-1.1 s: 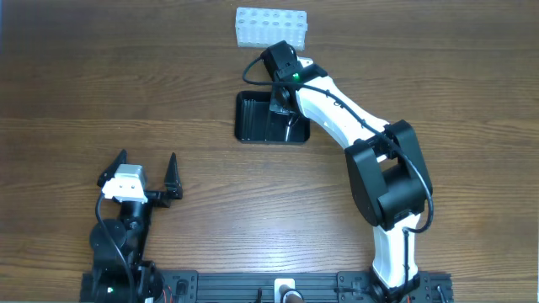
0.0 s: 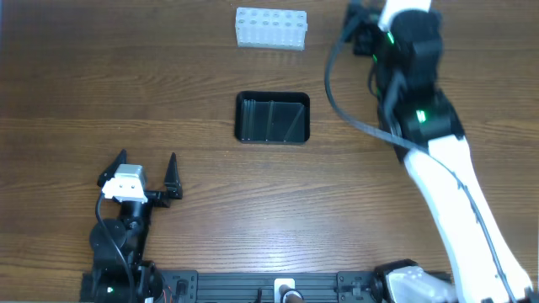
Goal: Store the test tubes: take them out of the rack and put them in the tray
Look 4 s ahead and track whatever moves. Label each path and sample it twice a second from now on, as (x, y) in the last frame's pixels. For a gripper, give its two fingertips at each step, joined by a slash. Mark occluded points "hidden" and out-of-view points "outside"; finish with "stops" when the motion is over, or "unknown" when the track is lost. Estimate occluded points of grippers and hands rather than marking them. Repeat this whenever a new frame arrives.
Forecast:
right gripper: outside (375, 92)/(434, 100) (375, 130)/(427, 139) (384, 144)/(435, 155) (391, 148)/(442, 160) (382, 149)/(434, 156) (378, 150)/(430, 155) stops

